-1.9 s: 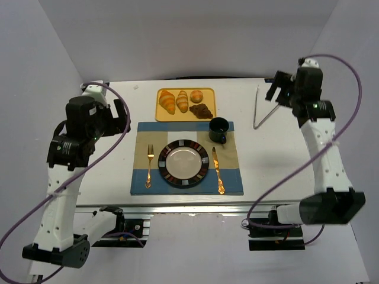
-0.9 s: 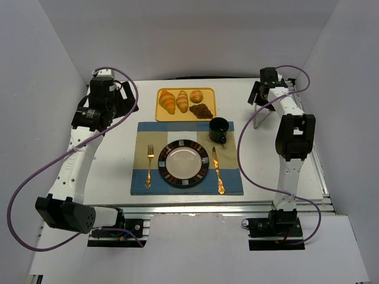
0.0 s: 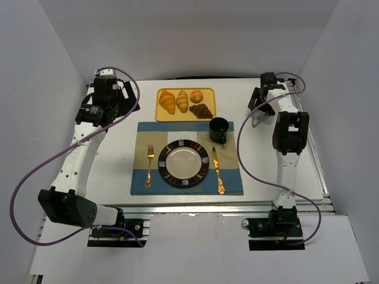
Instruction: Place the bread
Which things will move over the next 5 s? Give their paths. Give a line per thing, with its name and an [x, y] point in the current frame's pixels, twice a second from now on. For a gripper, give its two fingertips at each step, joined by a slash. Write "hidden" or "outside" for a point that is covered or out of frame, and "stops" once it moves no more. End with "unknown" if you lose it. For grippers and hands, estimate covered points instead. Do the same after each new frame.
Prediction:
metal tongs: [260, 108] [262, 92] [232, 87] [217, 97] [216, 109] [217, 108] [216, 101] [220, 107] [220, 110] [217, 112] [217, 114]
dark brown croissant: [201, 111] [201, 111] [201, 111] [201, 111] [201, 111] [204, 112] [208, 113] stops
robot's right gripper: [253, 110]/[268, 115] [258, 104]/[267, 107] [232, 87]/[242, 88] [215, 101]/[223, 100] [216, 113]/[225, 111] [217, 114]/[221, 113] [218, 105]/[221, 104] [219, 110]/[227, 109] [221, 114]/[232, 113] [218, 116]/[229, 114] [219, 119]/[227, 117]

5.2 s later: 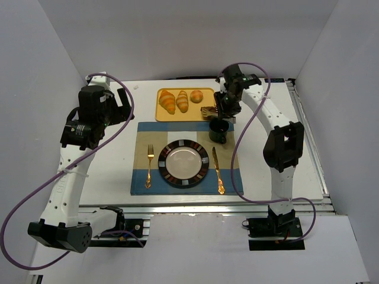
metal tongs: [217, 115] [209, 126] [195, 155] [191, 165] [190, 158] [192, 109] [192, 105] [189, 104] [189, 108] [190, 106] [202, 122]
dark brown croissant: [210, 112] [199, 124] [182, 153] [179, 167] [179, 170] stops
striped oblong bread roll: [182, 101] [182, 101] [182, 101] [182, 101] [182, 101] [182, 101] [182, 101] [182, 101] [183, 101] [184, 101] [188, 115]
robot's left gripper: [108, 114]/[131, 108] [108, 114]/[131, 109] [109, 116]/[132, 111] [108, 117]/[131, 112] [108, 118]/[131, 113] [109, 119]/[132, 114] [110, 122]/[132, 117] [109, 122]/[132, 118] [108, 122]/[131, 118] [107, 122]/[130, 118] [105, 122]/[128, 118]
robot's right gripper: [219, 119]/[227, 117] [211, 117]/[219, 114] [198, 160]/[205, 156] [194, 171]/[202, 165] [191, 167]/[202, 160] [187, 108]/[200, 107] [190, 111]/[202, 110] [186, 108]/[198, 108] [188, 113]/[195, 112] [190, 109]/[196, 108] [202, 126]/[207, 124]

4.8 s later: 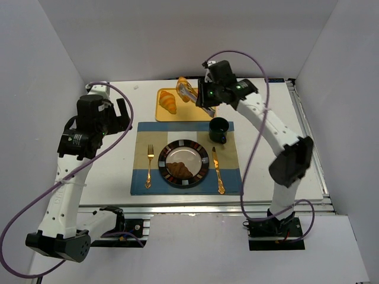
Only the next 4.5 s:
metal tongs: [195, 99] [211, 153] [213, 160] [207, 149] [208, 130] [247, 101] [265, 101] [268, 103] stops
striped oblong bread roll: [184, 89] [194, 149] [196, 158] [192, 158] stops
robot's left gripper: [105, 123]/[129, 119] [107, 122]/[130, 118] [108, 123]/[131, 118] [109, 123]/[132, 119] [109, 123]/[132, 118] [104, 115]/[127, 110] [102, 115]/[125, 109] [98, 117]/[121, 108] [96, 115]/[119, 106] [97, 112]/[120, 104]
robot's right gripper: [196, 105]/[202, 104] [213, 158]/[218, 156] [215, 167]/[222, 164] [207, 151]/[216, 147] [207, 147]/[216, 144] [249, 94]/[259, 96] [259, 105]/[267, 108] [259, 105]/[274, 111] [274, 90]/[292, 97] [268, 115]/[286, 124]

